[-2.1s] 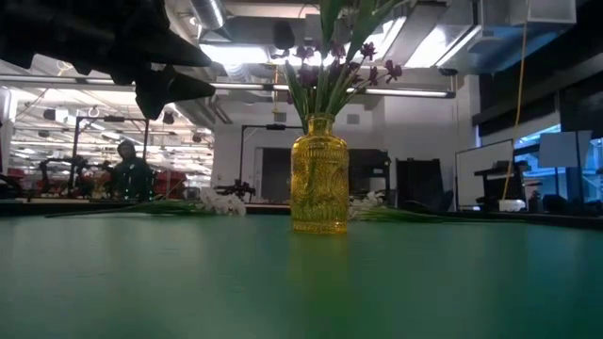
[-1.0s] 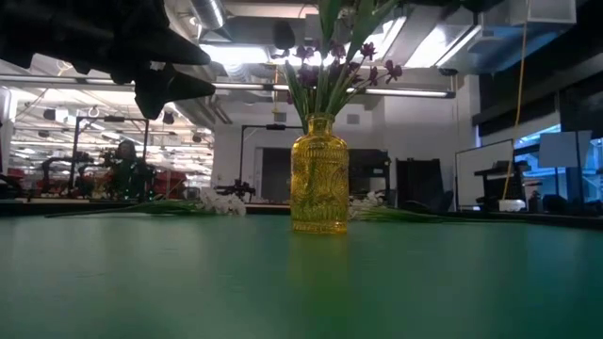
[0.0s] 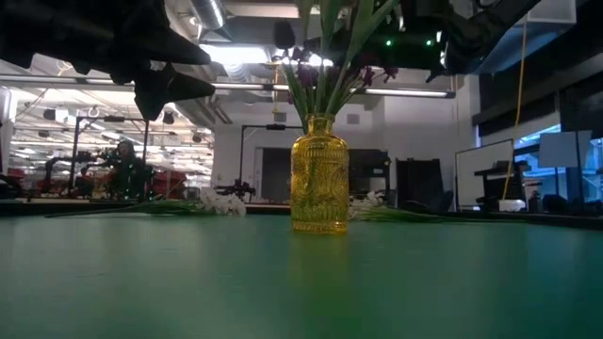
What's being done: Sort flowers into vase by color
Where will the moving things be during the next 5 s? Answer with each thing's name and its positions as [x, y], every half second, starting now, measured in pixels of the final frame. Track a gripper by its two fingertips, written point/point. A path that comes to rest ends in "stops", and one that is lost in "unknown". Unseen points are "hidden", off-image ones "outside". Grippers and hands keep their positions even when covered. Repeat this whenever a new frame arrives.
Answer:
purple flower stem: [315, 40] [310, 68] [319, 94] [330, 109] [333, 113] stops
white flower stem: [400, 212] [400, 212] [400, 212] [400, 212] [400, 212] [400, 212] [400, 212] [400, 212] [402, 212] [405, 211] [408, 186]
robot's left gripper: [215, 89]/[210, 62] [214, 91]/[210, 64] [209, 103]/[206, 78] stops
robot's right gripper: [306, 36]/[306, 36] [299, 70]/[299, 70] [309, 64]/[311, 69] [333, 70]/[336, 80] [351, 36]/[353, 51] [423, 65]/[424, 69] [443, 160]/[447, 156] [422, 200]/[428, 198] [425, 216]/[431, 214] [436, 216]/[436, 216] [439, 189]/[439, 190]

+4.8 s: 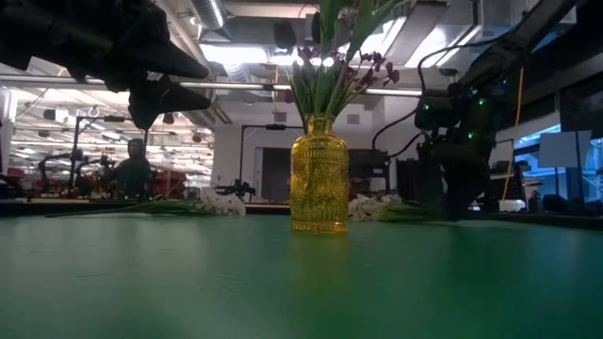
white flower stem: [407, 211] [410, 149] [429, 45] hidden [450, 5] [440, 2] [401, 2] [354, 8] [336, 25] [326, 45] [321, 63]
robot's right gripper: [447, 211]/[447, 211] [436, 151]/[437, 152] [447, 63]/[447, 64] outside outside outside outside outside outside [316, 19]/[316, 19] [312, 75]/[312, 78]

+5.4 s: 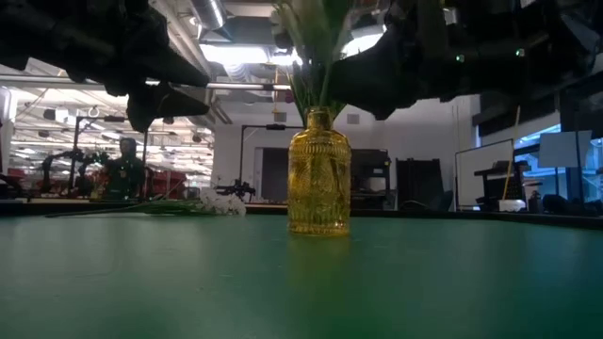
white flower stem: [320, 71] [337, 69] [315, 71] stops
robot's left gripper: [209, 108]/[208, 84] [211, 118]/[213, 96] [210, 124]/[214, 105] [174, 145]/[189, 143] [156, 169]/[172, 173] [153, 179]/[167, 181] [125, 202]/[138, 206] [128, 209]/[140, 213] [138, 190]/[149, 193] [145, 177]/[155, 182] [161, 193]/[170, 196]
robot's right gripper: [321, 68]/[320, 83] [352, 45]/[345, 68] [358, 73]/[351, 92] [360, 84]/[354, 101] [363, 94]/[358, 110] [360, 85]/[355, 103] [359, 83]/[354, 101] [360, 87]/[355, 104] [360, 90]/[356, 106] stops

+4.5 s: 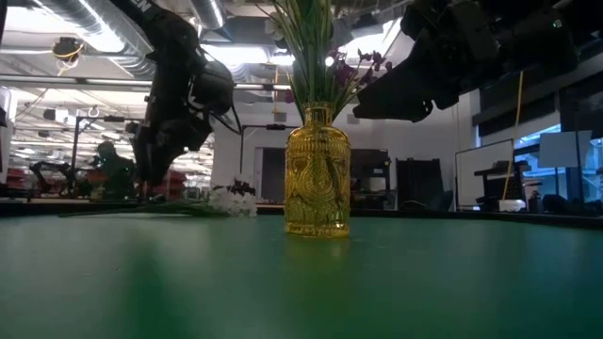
white flower stem: [182, 207] [182, 207] [182, 207] [181, 207] [183, 182] [207, 72] [206, 9] hidden hidden hidden [297, 5]
robot's left gripper: [145, 177]/[155, 182] [161, 193]/[170, 196] [148, 207]/[158, 211] [156, 209]/[161, 211] [155, 202]/[156, 202] [209, 72]/[209, 72] outside outside outside outside outside
robot's right gripper: [360, 90]/[356, 106] [361, 93]/[357, 109] [362, 95]/[358, 110] [362, 95]/[358, 111] [362, 97]/[358, 112] [365, 118]/[369, 126] [374, 135]/[381, 141] [375, 136]/[382, 142] [371, 129]/[378, 138] [369, 124]/[375, 134] [368, 121]/[373, 132]

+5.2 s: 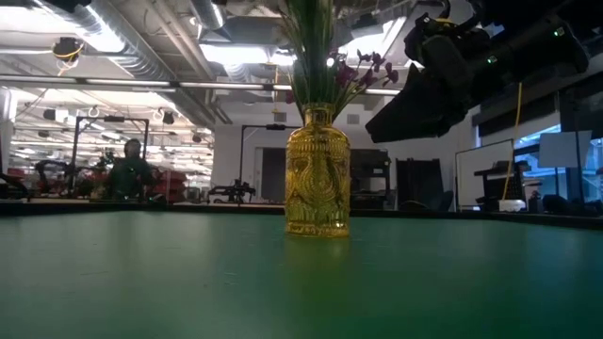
yellow glass vase: [318, 176] [311, 175] [305, 174] [291, 173] [290, 173] [283, 173] stops
white flower stem: [313, 71] [310, 69] [307, 68] [301, 66] [300, 66] [291, 66] [285, 66] stops
white flower stem: [297, 5] [300, 14] [303, 24] [301, 52] [300, 55] [291, 55] [284, 58] stops
robot's left gripper: outside outside [320, 27]/[321, 26] [308, 75]/[309, 74] [305, 77]/[308, 76] [298, 70]/[308, 61] [277, 42]/[285, 21] [204, 9]/outside outside outside outside
robot's right gripper: [368, 121]/[373, 132] [368, 121]/[373, 132] [368, 121]/[373, 132] [368, 121]/[373, 132] [368, 121]/[373, 132] [369, 121]/[373, 133] [370, 121]/[373, 133] [378, 109]/[374, 126] [420, 23]/[411, 46] outside/[461, 8] outside/[470, 21]

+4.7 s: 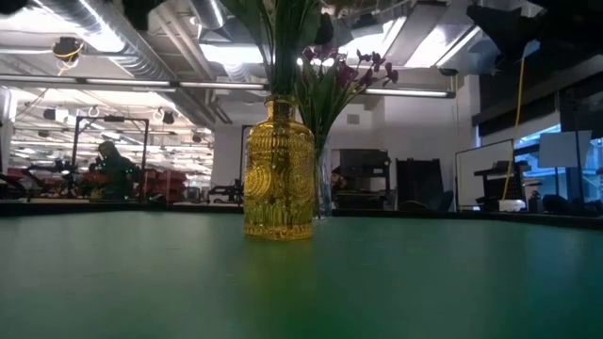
robot's left gripper: outside outside outside [142, 24]/[142, 24] [144, 39]/[144, 39] [142, 40]/[142, 40] [140, 56]/[140, 56] [140, 69]/[140, 69] stops
robot's right gripper: outside/[469, 1] outside/[484, 22] [498, 0]/[489, 14] [488, 32]/[484, 38] [487, 52]/[487, 52] [483, 73]/[483, 73] [486, 73]/[485, 73] [494, 70]/[494, 70] [492, 78]/[492, 78] stops

